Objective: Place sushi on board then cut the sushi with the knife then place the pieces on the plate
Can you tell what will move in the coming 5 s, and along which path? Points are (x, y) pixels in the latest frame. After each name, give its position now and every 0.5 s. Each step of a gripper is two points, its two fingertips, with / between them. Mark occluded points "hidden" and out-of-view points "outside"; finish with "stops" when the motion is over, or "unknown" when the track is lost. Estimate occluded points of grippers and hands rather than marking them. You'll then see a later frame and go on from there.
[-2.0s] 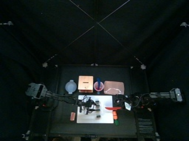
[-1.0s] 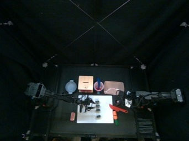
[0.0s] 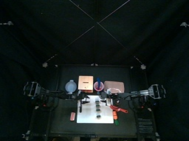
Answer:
sushi roll piece: (97, 102) (97, 102) (97, 102) hidden (107, 92) (109, 89) hidden (109, 89) stops
right gripper: (100, 101)/(100, 95) (99, 105)/(99, 99) (97, 104)/(97, 101) (100, 100)/(100, 97) (106, 94)/(107, 90) (108, 91)/(110, 88) (103, 95)/(104, 91) (101, 103)/(101, 97) (99, 107)/(99, 102) (98, 108)/(98, 103) (97, 109)/(97, 103)

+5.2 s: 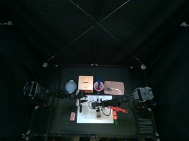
sushi roll piece: hidden hidden (103, 98) (109, 93) (113, 90) (113, 90) (113, 90) (113, 90) (113, 90) hidden hidden
right gripper: (97, 109)/(96, 104) (99, 105)/(99, 101) (103, 100)/(103, 96) (108, 95)/(109, 91) (112, 92)/(114, 87) (105, 102)/(106, 97) (100, 111)/(99, 106) (98, 113)/(98, 109) (100, 111)/(99, 107) (109, 96)/(110, 92) (109, 96)/(110, 92)

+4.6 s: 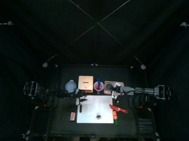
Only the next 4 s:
sushi roll piece: (99, 117) (99, 117) (99, 117) (99, 117) (99, 117) (99, 116) (99, 115) hidden (113, 85)
right gripper: (111, 92)/(112, 89) (109, 97)/(109, 93) (107, 102)/(107, 98) (104, 108)/(104, 103) (100, 117)/(99, 112) (100, 118)/(98, 113) (102, 112)/(101, 108) (109, 92)/(110, 88) (111, 88)/(113, 85)

